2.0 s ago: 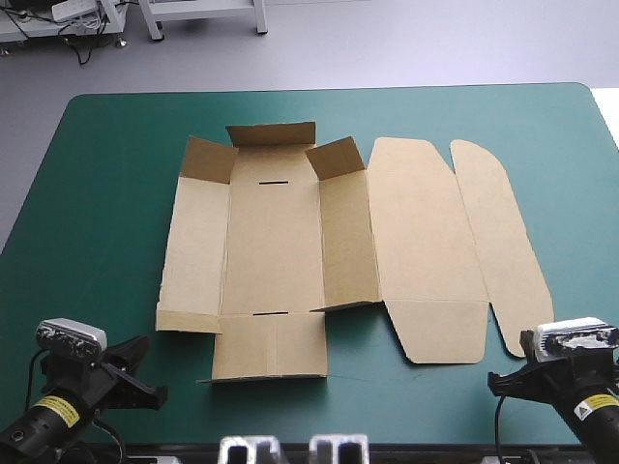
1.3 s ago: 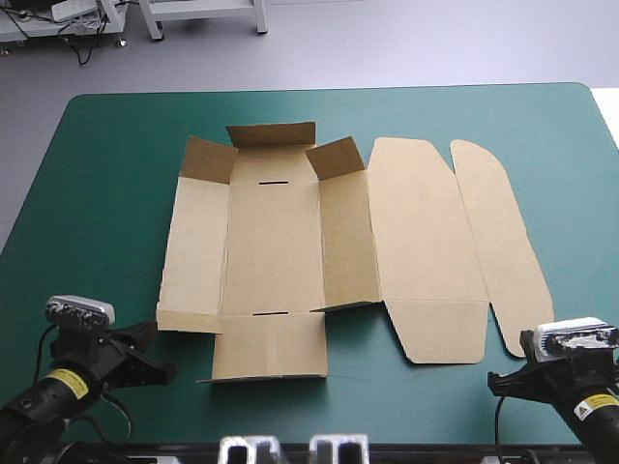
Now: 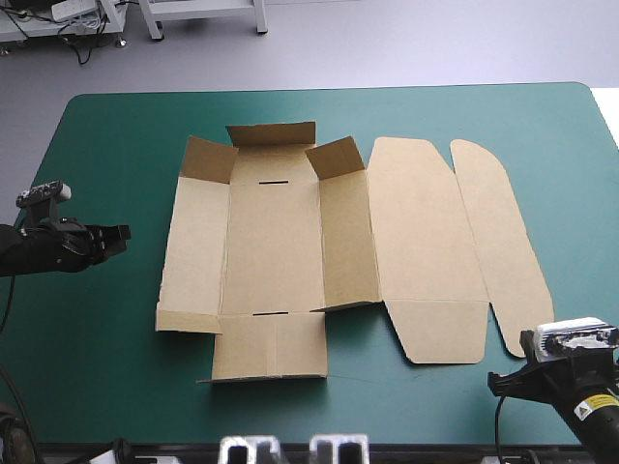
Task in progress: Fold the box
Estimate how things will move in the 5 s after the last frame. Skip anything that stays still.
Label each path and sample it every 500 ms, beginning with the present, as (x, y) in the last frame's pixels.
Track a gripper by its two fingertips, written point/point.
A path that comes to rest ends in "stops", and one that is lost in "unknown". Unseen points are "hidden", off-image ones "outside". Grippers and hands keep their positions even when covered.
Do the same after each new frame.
brown cardboard box: (348, 251) (348, 251) (348, 251) (349, 251) (351, 258) (374, 258) (392, 268) (356, 278) (357, 287) (358, 296) (359, 302)
left gripper: (130, 232)/(125, 247) (167, 249)/(146, 270) (200, 257)/(178, 278) (203, 263)/(197, 270) (206, 254)/(201, 261) (227, 218)/(222, 223) (254, 198)/(248, 199) (267, 183)/(263, 175) (278, 191)/(275, 182) (290, 199)/(288, 189) (291, 210)/(289, 200)
right gripper: (491, 383)/(525, 336) (491, 382)/(524, 336) (490, 382)/(524, 335) (490, 382)/(524, 335) (490, 382)/(524, 335) (491, 381)/(525, 334) (493, 366)/(528, 320) (488, 306)/(520, 267) (477, 236)/(506, 206) (465, 165)/(491, 144) (452, 126)/(479, 114)

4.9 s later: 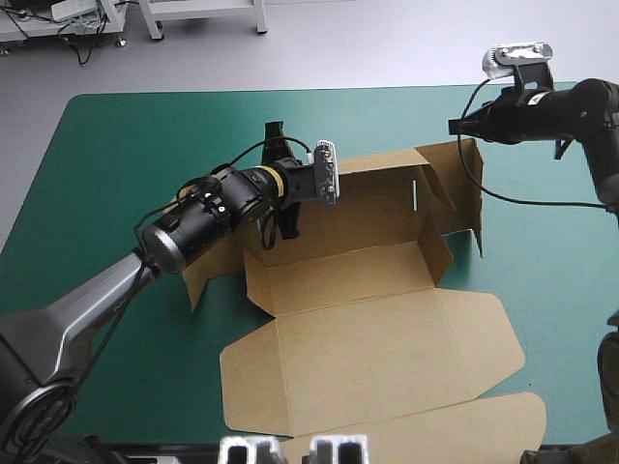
left gripper: (290, 209)/(288, 199) (295, 214)/(294, 205) (306, 212)/(306, 202) (306, 212)/(306, 202) (306, 212)/(306, 202) (306, 211)/(306, 202) (307, 210)/(307, 200) (309, 209)/(309, 199) (311, 208)/(311, 199) (313, 225)/(315, 199) (300, 233)/(293, 188)
right gripper: (453, 129)/(481, 116) (446, 112)/(472, 107) (444, 136)/(465, 139) (449, 174)/(468, 171) (454, 211)/(472, 202) (454, 239)/(471, 230) (438, 240)/(457, 244) (423, 241)/(444, 258) (424, 236)/(443, 256) (436, 230)/(448, 242) (436, 229)/(446, 238)

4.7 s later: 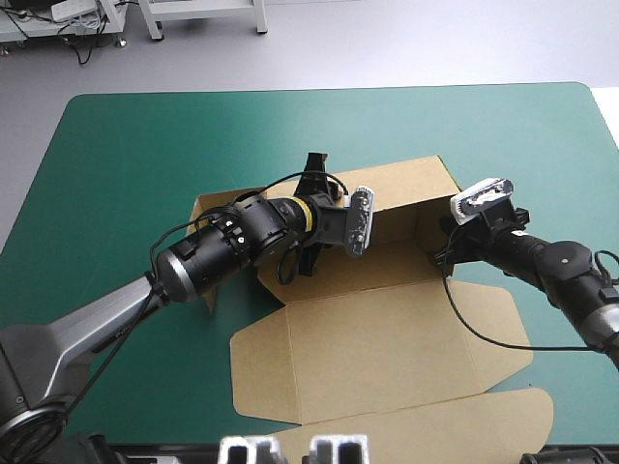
brown cardboard box: (367, 310) (364, 312) (361, 314) (364, 312) (371, 310) (378, 307) (378, 305) (373, 304) (371, 304) (377, 282) (377, 263)
left gripper: (314, 241)/(318, 199) (286, 226)/(268, 177) (257, 212)/(219, 154) (227, 203)/(185, 150) (196, 198)/(162, 158) (165, 193)/(139, 167) (153, 190)/(130, 170) (153, 190)/(130, 170) (153, 190)/(130, 170) (148, 185)/(128, 170) (164, 193)/(151, 180)
right gripper: (438, 229)/(448, 239) (435, 228)/(444, 237) (431, 227)/(440, 236) (431, 220)/(440, 227) (432, 211)/(442, 214) (434, 201)/(445, 201) (436, 201)/(449, 199) (437, 207)/(454, 205) (435, 228)/(450, 227) (442, 214)/(454, 213) (451, 193)/(462, 192)

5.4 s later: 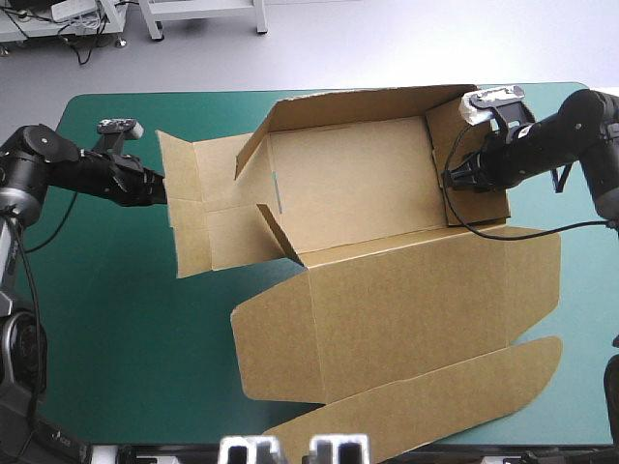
brown cardboard box: (374, 254) (386, 255) (396, 255) (390, 256) (384, 256) (359, 252) (338, 248) (335, 262) (362, 305) (357, 312) (345, 325)
left gripper: (184, 205)/(178, 190) (220, 194)/(214, 180) (252, 185)/(245, 173) (265, 184)/(255, 181) (278, 183)/(265, 189) (279, 174)/(260, 187) (275, 176)/(245, 183) (270, 189)/(243, 187) (282, 220)/(268, 218) (278, 226)/(266, 224) (270, 234)/(257, 232)
right gripper: (457, 184)/(467, 182) (455, 180)/(466, 179) (452, 177)/(463, 176) (443, 175)/(454, 174) (435, 173)/(445, 173) (419, 172)/(430, 172) (408, 177)/(419, 177) (410, 192)/(421, 192) (424, 227)/(435, 226) (421, 235)/(432, 234) (411, 235)/(424, 233)

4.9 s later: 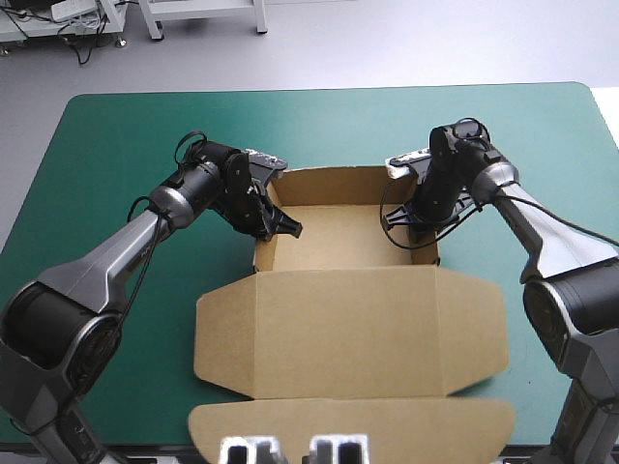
brown cardboard box: (349, 323) (331, 331) (332, 330) (333, 331) (333, 331) (333, 331) (333, 331) (414, 315) (494, 264) (511, 259) (518, 255)
left gripper: (270, 237)/(258, 235) (273, 224)/(254, 223) (270, 209)/(247, 208) (266, 181)/(235, 169) (235, 201)/(196, 173) (198, 267)/(159, 236) (181, 312)/(144, 285) stops
right gripper: (413, 237)/(426, 236) (404, 229)/(419, 225) (405, 223)/(423, 218) (408, 216)/(426, 213) (411, 230)/(430, 226) (406, 247)/(426, 242) (406, 257)/(423, 252) (441, 210)/(453, 207) (561, 174)/(573, 173) (588, 187)/(600, 187) (587, 165)/(610, 165)

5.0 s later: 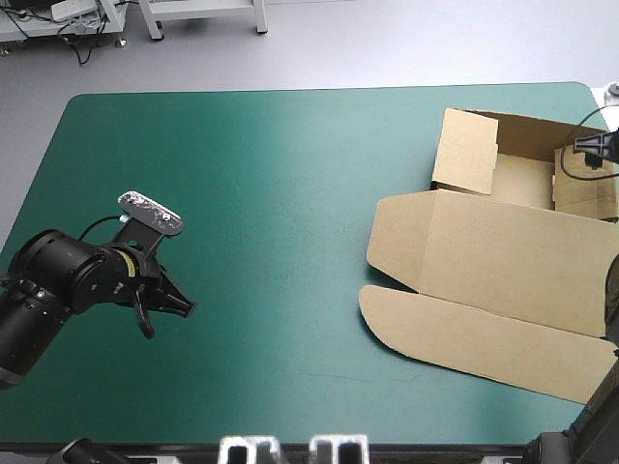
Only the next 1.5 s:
left gripper: (185, 313)/(148, 286) (195, 297)/(169, 262) (205, 306)/(179, 269) (213, 335)/(187, 298)
right gripper: (591, 167)/(613, 166) (535, 138)/(564, 142) (473, 247)/(499, 230) (477, 346)/(495, 315)

